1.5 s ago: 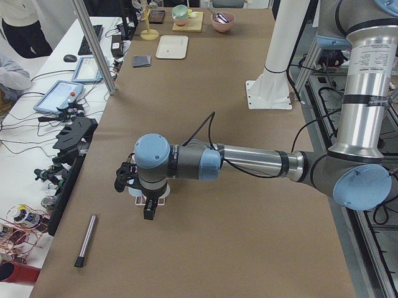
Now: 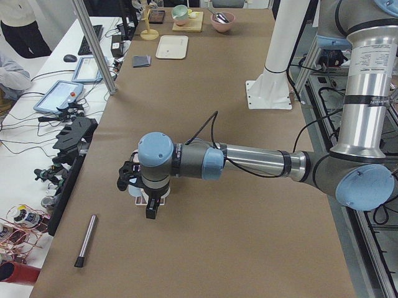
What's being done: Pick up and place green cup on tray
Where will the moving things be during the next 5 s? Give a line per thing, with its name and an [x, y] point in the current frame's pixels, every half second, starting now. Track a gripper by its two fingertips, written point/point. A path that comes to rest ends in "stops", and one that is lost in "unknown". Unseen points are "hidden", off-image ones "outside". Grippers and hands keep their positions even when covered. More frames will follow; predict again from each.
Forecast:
robot's left gripper: [154, 213]/[160, 190] [158, 210]/[164, 187] [160, 205]/[167, 182] [156, 190]/[166, 169] [144, 172]/[160, 156] [139, 146]/[159, 145] [145, 124]/[162, 134] [155, 117]/[167, 133] [167, 123]/[176, 139] [175, 136]/[183, 150] [178, 143]/[185, 157]
robot's right gripper: [198, 1]/outside [196, 2]/outside [191, 8]/[194, 4] [183, 17]/[186, 12] [181, 27]/[184, 22] [182, 33]/[184, 28] [181, 35]/[183, 31] [181, 37]/[182, 33] stops

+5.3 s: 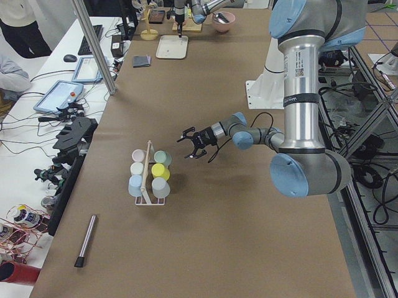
cream tray: [172, 47] [170, 46] [169, 43] [168, 41] [168, 48] [175, 65] [184, 85] [185, 89] [185, 90] [185, 91] [186, 93]
robot's left gripper: [178, 143]/[184, 157] [176, 143]/[182, 158] [171, 140]/[177, 156] [169, 145]/[174, 161] [164, 144]/[169, 160] [160, 142]/[165, 158] [160, 149]/[165, 165] stops
robot's right gripper: [182, 37]/[182, 36] [181, 35]/[181, 35] [179, 30]/[179, 30] [178, 27]/[178, 27] [178, 33]/[178, 33] [186, 55]/[186, 55] [195, 72]/[195, 72] [196, 76]/[196, 75] stops

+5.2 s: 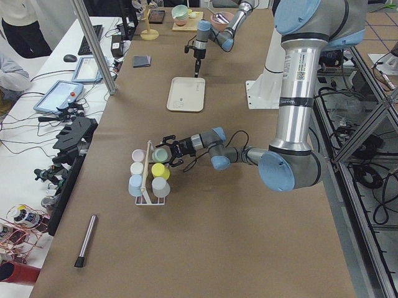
green cup: [160, 155] [160, 155] [161, 155] [161, 155] [159, 153] [157, 151] [154, 147] [152, 139] [151, 132] [153, 125] [158, 114]
robot's left gripper: [157, 148]/[161, 164] [156, 148]/[161, 164] [156, 150]/[160, 165] [155, 150]/[158, 163] [153, 149]/[157, 162] [151, 148]/[154, 160] [149, 143]/[151, 156] [147, 136]/[149, 149] [145, 126]/[147, 140] [147, 117]/[149, 132] [151, 107]/[156, 118]
robot's right gripper: [197, 78]/[197, 76] [189, 66]/[191, 63] [186, 44]/[187, 40] [190, 28]/[187, 22] [194, 11]/[191, 5] [200, 9]/[199, 3] [201, 7]/[201, 2] stops

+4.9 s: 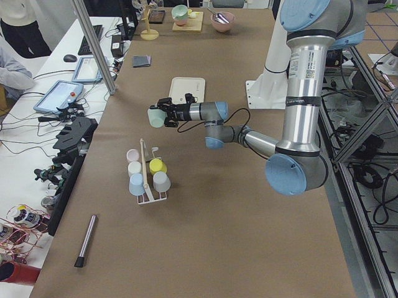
green cup: [157, 117] [162, 104] [168, 91] [177, 83] [182, 84] [186, 85] stops
robot's left gripper: [150, 109]/[154, 121] [157, 93]/[163, 100] [162, 81]/[169, 83] [169, 82]/[176, 80] [178, 86]/[185, 82] [181, 86]/[188, 81] [181, 86]/[187, 81] [180, 86]/[187, 81] [180, 86]/[187, 81] [180, 86]/[187, 81] [176, 78]/[184, 72]

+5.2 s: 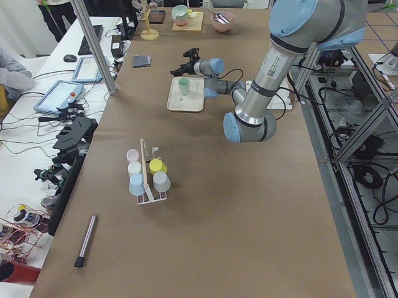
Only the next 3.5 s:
robot's left gripper: [172, 73]/[181, 67] [151, 71]/[162, 65] [118, 99]/[131, 88] [99, 134]/[110, 118] [92, 168]/[104, 149] [119, 189]/[128, 167] [179, 205]/[182, 182] [186, 210]/[188, 187]

